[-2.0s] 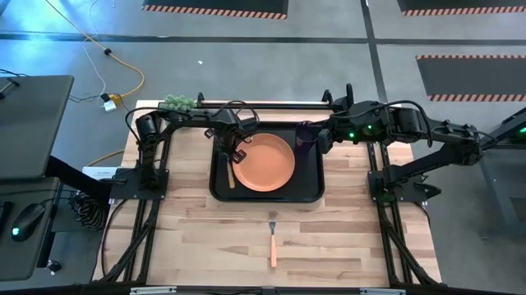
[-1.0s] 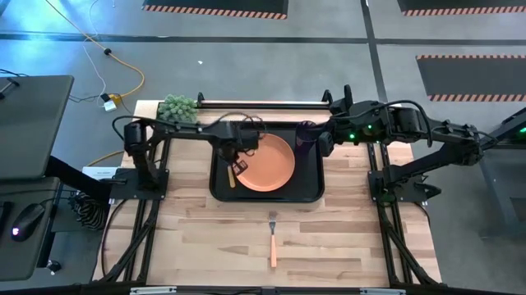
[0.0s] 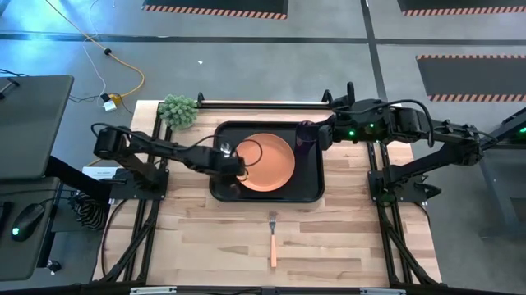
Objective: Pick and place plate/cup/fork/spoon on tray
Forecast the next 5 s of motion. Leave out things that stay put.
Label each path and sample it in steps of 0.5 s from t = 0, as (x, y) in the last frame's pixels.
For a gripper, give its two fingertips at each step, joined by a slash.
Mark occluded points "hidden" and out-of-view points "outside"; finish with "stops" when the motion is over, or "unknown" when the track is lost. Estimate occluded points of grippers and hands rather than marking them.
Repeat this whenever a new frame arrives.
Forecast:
robot's left gripper: (231, 180)/(232, 182) (234, 183)/(234, 185) (236, 182)/(236, 184) (233, 182)/(234, 184) (232, 184)/(233, 186) (227, 177)/(228, 179) (221, 167)/(222, 169) (222, 168)/(223, 170) (227, 173)/(228, 175) stops
robot's right gripper: (304, 128)/(306, 127) (304, 123)/(305, 121) (304, 122)/(306, 121) (304, 122)/(306, 120) (304, 122)/(306, 120) (295, 137)/(297, 136) (282, 158)/(285, 157) (276, 163)/(278, 162) (272, 159)/(274, 157) stops

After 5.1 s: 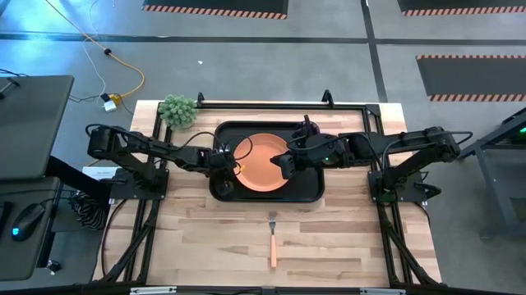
robot's left gripper: (230, 175)/(230, 177) (230, 173)/(231, 175) (219, 168)/(220, 170) (218, 169)/(219, 171) (219, 170)/(220, 172) (219, 172)/(220, 174) (217, 170)/(218, 172) (221, 160)/(222, 162) (220, 156)/(221, 158) stops
robot's right gripper: (271, 159)/(274, 158) (271, 159)/(273, 158) (271, 159)/(273, 158) (271, 159)/(273, 158) (271, 159)/(273, 158) (271, 159)/(273, 158) (271, 159)/(273, 158) (285, 162)/(288, 161) (290, 149)/(294, 147) (303, 137)/(309, 133) (298, 144)/(304, 139)

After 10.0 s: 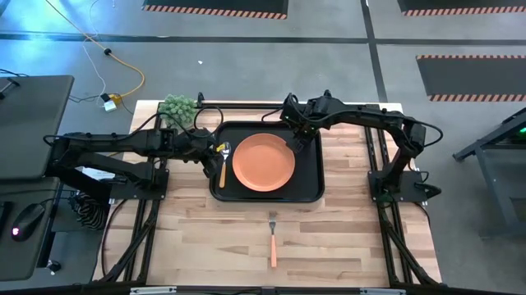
robot's right gripper: (301, 135)/(301, 135) (301, 137)/(304, 133) (297, 129)/(301, 125) (291, 138)/(296, 135) (291, 159)/(296, 157) (298, 168)/(304, 167) (292, 183)/(300, 182) (289, 178)/(296, 179) (289, 168)/(296, 169) stops

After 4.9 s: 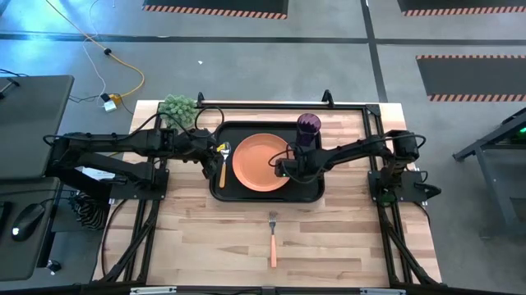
robot's right gripper: (290, 170)/(295, 171) (292, 169)/(292, 169) (295, 169)/(295, 169) (299, 166)/(299, 166) (299, 165)/(299, 165) (297, 163)/(297, 163) (297, 163)/(297, 163) (299, 163)/(299, 163) (297, 164)/(300, 164) (298, 161)/(302, 161) (285, 169)/(289, 169)

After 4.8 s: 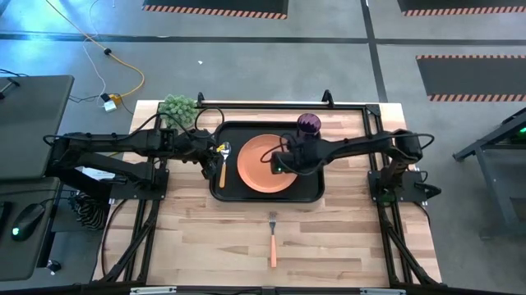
robot's left gripper: (219, 154)/(220, 156) (218, 157)/(221, 160) (221, 167)/(226, 169) (229, 178)/(233, 179) (241, 197)/(244, 199) (256, 204)/(259, 204) (258, 201)/(260, 202) (232, 186)/(234, 188) (213, 178)/(215, 180) stops
robot's right gripper: (289, 165)/(293, 164) (286, 178)/(289, 177) (294, 177)/(298, 176) (298, 166)/(301, 165) (298, 163)/(302, 162) (301, 161)/(304, 159) (300, 174)/(304, 172) (288, 199)/(292, 198) (283, 217)/(286, 216) (276, 227)/(282, 225) (269, 235)/(275, 233)

